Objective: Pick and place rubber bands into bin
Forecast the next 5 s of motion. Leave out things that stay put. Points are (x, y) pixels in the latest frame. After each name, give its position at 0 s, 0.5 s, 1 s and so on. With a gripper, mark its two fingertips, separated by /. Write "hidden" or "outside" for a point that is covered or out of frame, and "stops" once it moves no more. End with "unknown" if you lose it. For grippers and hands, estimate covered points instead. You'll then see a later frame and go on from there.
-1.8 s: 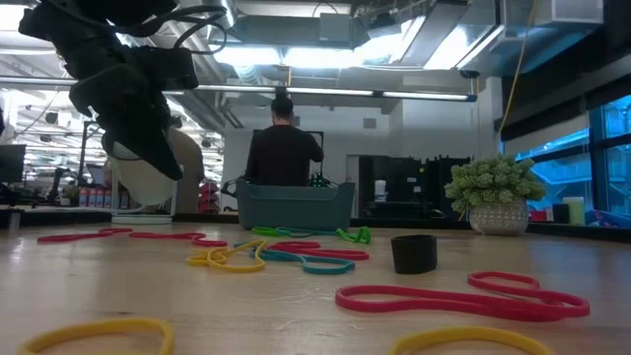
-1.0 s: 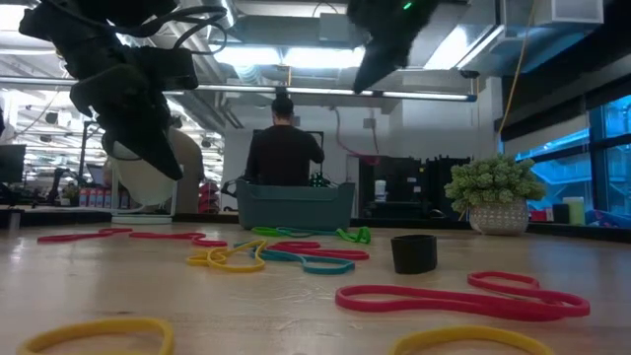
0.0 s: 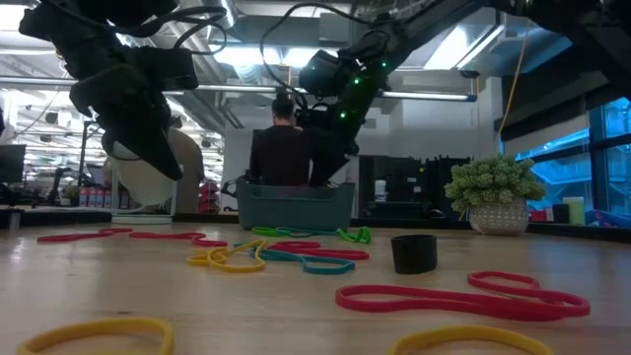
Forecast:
red rubber band: (181, 238) (181, 238) (181, 238) (181, 238) (181, 238) (186, 221) (226, 182) (295, 151) hidden hidden hidden
robot's left gripper: (179, 179)/(179, 179) (178, 180)/(178, 180) (180, 179)/(180, 179) (195, 177)/(192, 176) (207, 220)/(203, 220) (186, 240)/(185, 241) (263, 126)/(263, 126) (293, 152)/(293, 152) (270, 199)/(272, 200) (265, 152)/(271, 150) (215, 99)/(216, 96)
robot's right gripper: (312, 185)/(316, 185) (321, 177)/(328, 176) (405, 128)/(406, 129) (467, 157)/(467, 158) (474, 183)/(474, 184) (475, 184)/(475, 184) (471, 181)/(471, 181) (466, 176)/(466, 176) (466, 176)/(466, 176) (467, 176)/(466, 177) (457, 166)/(457, 166)

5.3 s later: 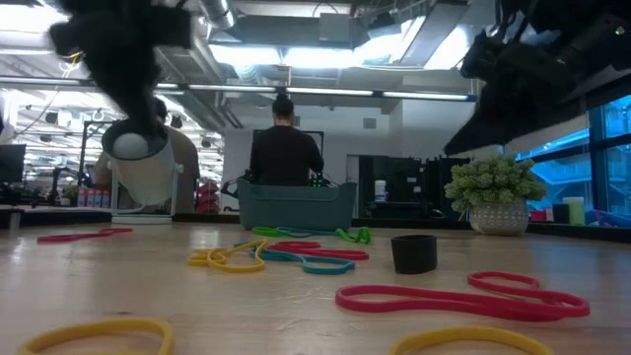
green rubber band: (356, 236) (356, 236) (356, 236) (348, 236) (343, 210) (338, 184) (334, 183) (334, 184) hidden hidden hidden
robot's left gripper: (155, 138)/(155, 138) (142, 207)/(142, 207) (186, 196)/(186, 196) (188, 128)/(188, 128) (170, 133)/(170, 133) (174, 130)/(174, 129) (173, 131)/(173, 131) (173, 131)/(173, 130) (151, 134)/(151, 134) (44, 132)/(44, 132) outside
robot's right gripper: (445, 151)/(445, 152) (409, 149)/(409, 149) (369, 192)/(371, 192) (359, 244)/(372, 242) (355, 235)/(355, 235) (319, 155)/(319, 155) (331, 176)/(334, 175) (332, 177)/(340, 176) (369, 136)/(371, 135) (452, 212)/(452, 212) (439, 187)/(439, 187)

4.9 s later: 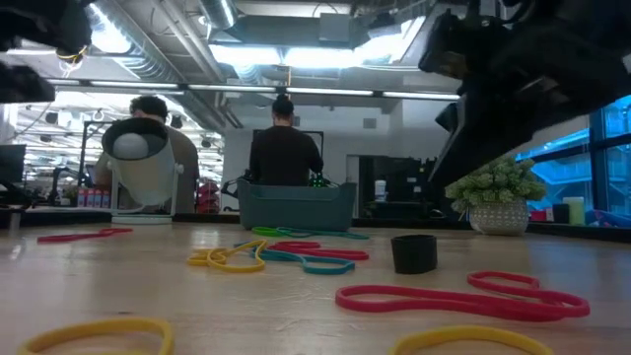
yellow rubber band: hidden hidden hidden hidden (114, 167) (268, 142) (294, 180) hidden hidden hidden hidden
robot's left gripper: outside outside outside outside (132, 108)/(132, 108) (276, 83)/(276, 83) (287, 169)/(287, 169) (281, 196)/(283, 198) (227, 136)/(229, 135) (159, 157)/(159, 157) (163, 159)/(163, 159)
robot's right gripper: (434, 189)/(433, 189) (445, 186)/(445, 186) (444, 185)/(443, 185) (443, 185)/(443, 185) (436, 184)/(436, 184) (431, 185)/(430, 185) (431, 186)/(431, 186) (431, 186)/(431, 186) (430, 185)/(430, 185) (368, 126)/(368, 126) (245, 137)/(245, 138)

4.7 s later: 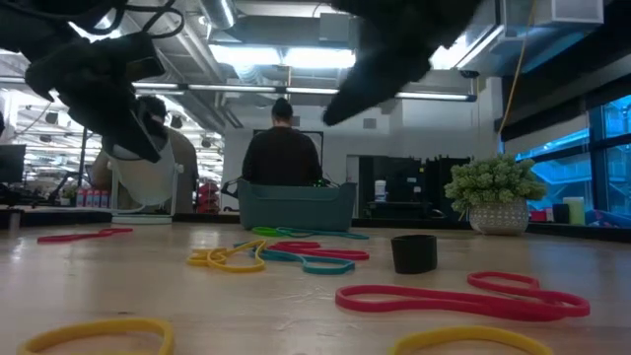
yellow rubber band: (228, 257) (227, 257) (226, 257) (245, 241) (294, 199) (343, 158) (319, 164) hidden hidden hidden hidden
red rubber band: (317, 250) (317, 250) (317, 250) (319, 251) (324, 251) (329, 251) stops
robot's left gripper: (157, 161)/(157, 161) (163, 159)/(163, 159) (165, 157)/(165, 157) (165, 157)/(165, 157) (165, 157)/(165, 157) (161, 163)/(161, 163) (164, 159)/(164, 159) (164, 159)/(164, 159) (165, 159)/(165, 159) (167, 159)/(167, 159) (166, 147)/(166, 147)
robot's right gripper: (328, 122)/(328, 122) (218, 169)/(219, 171) (225, 224)/(224, 223) (239, 254)/(239, 254) (287, 155)/(287, 155) (336, 90)/(336, 90) (308, 123)/(308, 123) (293, 190)/(294, 190) (301, 192)/(306, 191) (325, 142)/(327, 143) (384, 135)/(384, 135)

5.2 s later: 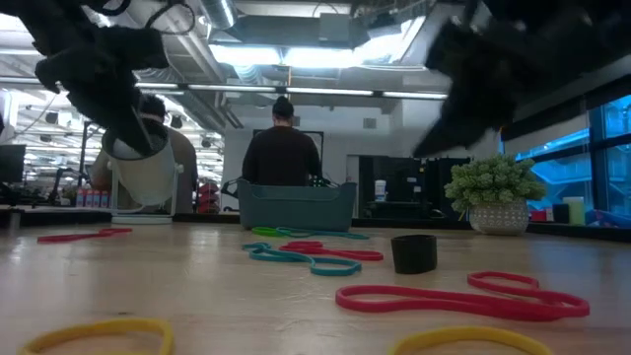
red rubber band: (84, 236) (84, 236) (84, 236) (84, 236) (104, 218) (279, 148) (280, 170) hidden hidden hidden hidden
robot's left gripper: (150, 156)/(150, 156) (119, 185)/(121, 186) (107, 219)/(110, 222) (105, 235)/(105, 236) (156, 178)/(156, 178) (263, 89)/(263, 89) (279, 142)/(279, 142) (276, 198)/(277, 198) (275, 184)/(281, 184) (222, 151)/(225, 148) (169, 170)/(169, 170)
robot's right gripper: (414, 154)/(413, 155) (422, 173)/(422, 174) (420, 169)/(419, 170) (420, 169)/(420, 170) (420, 169)/(419, 170) (420, 169)/(419, 170) (419, 169)/(419, 170) (420, 169)/(420, 170) (421, 171)/(421, 171) (421, 171)/(420, 171) (419, 163)/(419, 163)

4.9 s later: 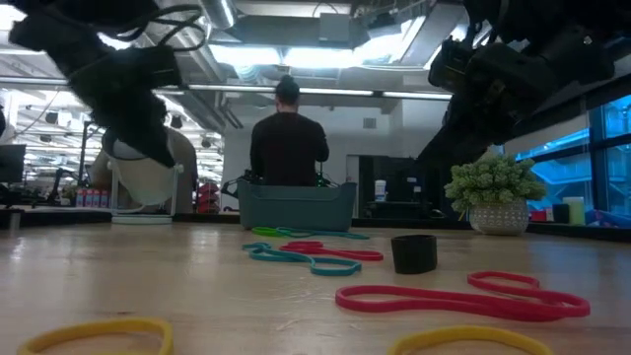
wide black band: (414, 253) (414, 253) (410, 253) (423, 249) (429, 248) (424, 227) (355, 180) hidden hidden hidden hidden
robot's left gripper: (173, 166)/(172, 165) (171, 171)/(171, 171) (175, 166)/(175, 166) (175, 167)/(175, 166) (175, 167)/(175, 167) (175, 167)/(175, 167) (176, 166)/(176, 165) (176, 166)/(176, 166) (176, 166)/(176, 166) (180, 165)/(180, 164) (219, 167)/(219, 167)
robot's right gripper: (415, 166)/(415, 167) (420, 167)/(420, 167) (416, 244)/(413, 244) (418, 262)/(417, 261) (425, 265)/(420, 264) (425, 256)/(411, 253) (338, 165)/(338, 163) (327, 175)/(333, 173) (331, 187)/(332, 187) (354, 140)/(354, 140) (417, 161)/(417, 161)

